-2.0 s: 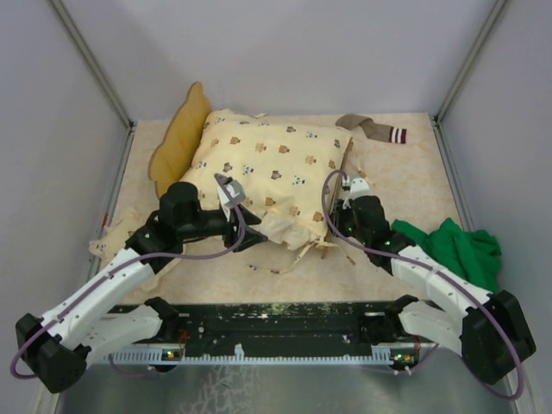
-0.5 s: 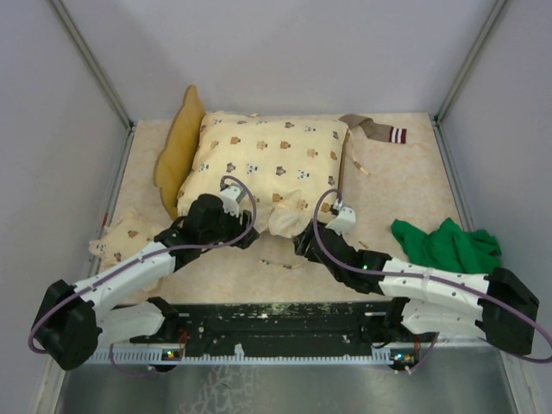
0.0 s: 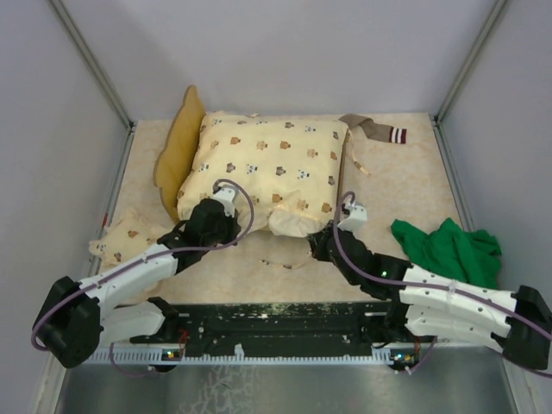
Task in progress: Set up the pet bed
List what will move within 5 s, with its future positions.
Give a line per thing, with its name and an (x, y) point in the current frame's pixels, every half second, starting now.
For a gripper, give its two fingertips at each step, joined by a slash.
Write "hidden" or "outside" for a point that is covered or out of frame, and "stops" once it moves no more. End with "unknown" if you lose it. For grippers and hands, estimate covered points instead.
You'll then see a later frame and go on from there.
cream bear-print mattress cushion with ties: (265, 173) (266, 175) (266, 176) (266, 177) (265, 177) (265, 178) (265, 178) (279, 178) (295, 179) stops
wooden pet bed frame with headboard: (248, 168) (248, 168) (248, 168) (248, 168) (248, 168) (248, 168) (250, 169) (266, 171) (282, 174) stops
robot's left gripper: (240, 228)/(240, 228) (228, 221)/(228, 221) (222, 219)/(222, 219) (225, 227)/(231, 228) (205, 196)/(232, 200) (164, 167)/(196, 168) (150, 162)/(177, 161) (183, 176)/(193, 177) (198, 186)/(213, 187) (163, 183)/(192, 186) (140, 186)/(174, 187)
robot's right gripper: (309, 236)/(309, 236) (326, 255)/(326, 255) (338, 252)/(338, 252) (336, 253)/(348, 254) (331, 241)/(351, 241) (319, 242)/(338, 241) (311, 246)/(330, 244) (318, 244)/(337, 241) (305, 244)/(322, 237) (256, 237)/(269, 218) (236, 261)/(233, 237)

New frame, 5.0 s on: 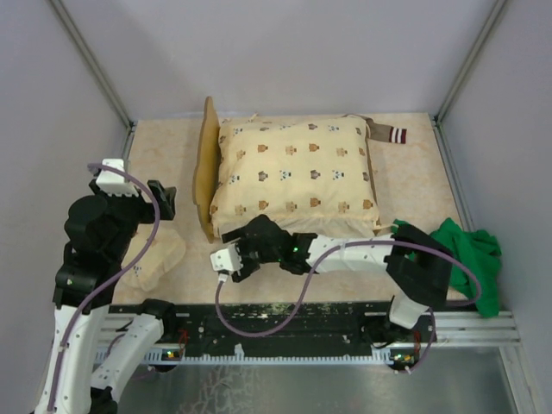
robot's left gripper: (139, 187)/(173, 187) (140, 187)/(174, 189) (163, 193)/(186, 197) (200, 201)/(211, 205) (230, 210)/(236, 215) (231, 215)/(236, 219) (228, 218)/(237, 225) (240, 219)/(240, 219) (259, 217)/(260, 218) (255, 230)/(255, 230) (242, 228)/(242, 228)
robot's right gripper: (233, 261)/(227, 238) (231, 250)/(227, 242) (225, 207)/(225, 207) (244, 172)/(244, 172) (252, 171)/(252, 170) (258, 167)/(258, 167) stops

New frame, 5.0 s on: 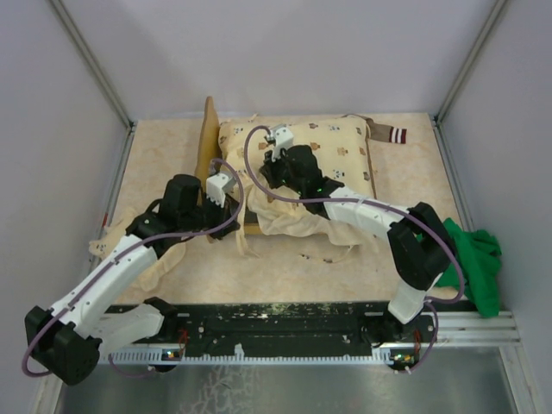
robot's left gripper: (240, 226)/(240, 226) (239, 214)/(239, 214) (249, 233)/(249, 233) (239, 189)/(239, 189) (241, 180)/(241, 180) (239, 200)/(239, 200) (237, 208)/(238, 208) (228, 213)/(237, 217) (229, 231)/(237, 233) (225, 224)/(228, 224) (228, 214)/(235, 215)

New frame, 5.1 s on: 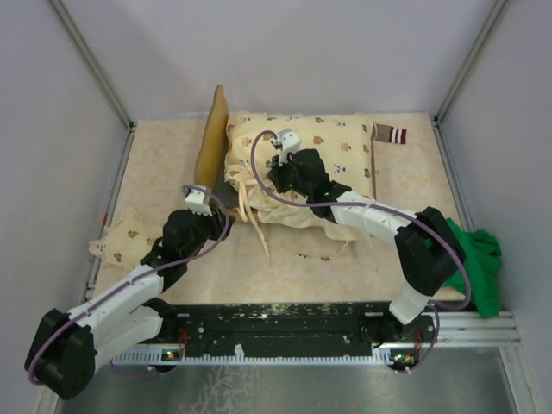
wooden pet bed frame with headboard: (284, 164) (284, 164) (284, 164) (286, 166) (289, 164) (290, 165) (291, 165) (292, 165) (292, 164) (294, 162) (297, 161)
robot's left gripper: (226, 215)/(233, 216) (191, 189)/(210, 190) (201, 189)/(205, 190) (207, 191)/(207, 191) (208, 183)/(208, 183) (208, 181)/(208, 181) (208, 181)/(208, 181) (207, 182)/(207, 182) (207, 179)/(207, 179) (210, 176)/(210, 176) (214, 179)/(214, 179)
robot's right gripper: (269, 173)/(269, 173) (268, 171)/(269, 171) (268, 174)/(268, 174) (281, 184)/(291, 181) (269, 211)/(282, 206) (232, 248)/(243, 238) (227, 233)/(242, 225) (236, 216)/(238, 216) (247, 239)/(247, 239) (229, 263)/(229, 263) (222, 287)/(222, 287)

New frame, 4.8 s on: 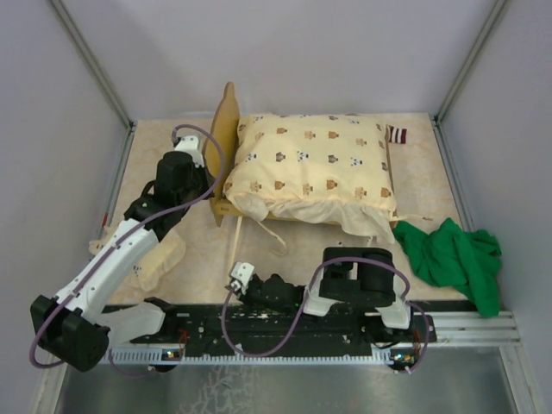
robot's left gripper: (214, 179)/(214, 179) (214, 182)/(216, 182) (205, 198)/(220, 195) (211, 221)/(225, 220) (213, 228)/(226, 227) (218, 234)/(229, 231) (226, 244)/(236, 242) (231, 261)/(242, 259) (223, 242)/(237, 238) (197, 214)/(213, 209) (231, 261)/(240, 261)
robot's right gripper: (225, 285)/(225, 285) (224, 280)/(224, 280) (232, 277)/(240, 265) (267, 250)/(277, 241) (290, 250)/(300, 242) (276, 255)/(276, 255) (265, 253)/(270, 250) (288, 256)/(295, 252) (272, 260)/(272, 260) (222, 273)/(229, 266) (272, 247)/(282, 242)

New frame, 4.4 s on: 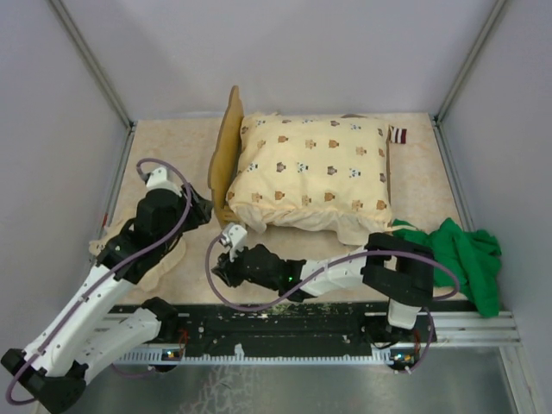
robot's left gripper: (196, 208)/(212, 203) (227, 256)/(236, 256) (238, 271)/(249, 271) (242, 272)/(244, 272) (248, 241)/(248, 241) (242, 228)/(242, 228) (237, 217)/(237, 217) (238, 213)/(238, 213) (237, 213)/(237, 213) (224, 237)/(224, 237) (216, 250)/(216, 250)
robot's right gripper: (213, 268)/(218, 263) (262, 249)/(273, 244) (300, 242)/(310, 239) (303, 241)/(313, 239) (276, 267)/(280, 257) (232, 264)/(230, 253) (222, 272)/(220, 262) (211, 273)/(211, 266) (226, 281)/(226, 280) (245, 272)/(245, 272) (253, 237)/(253, 237)

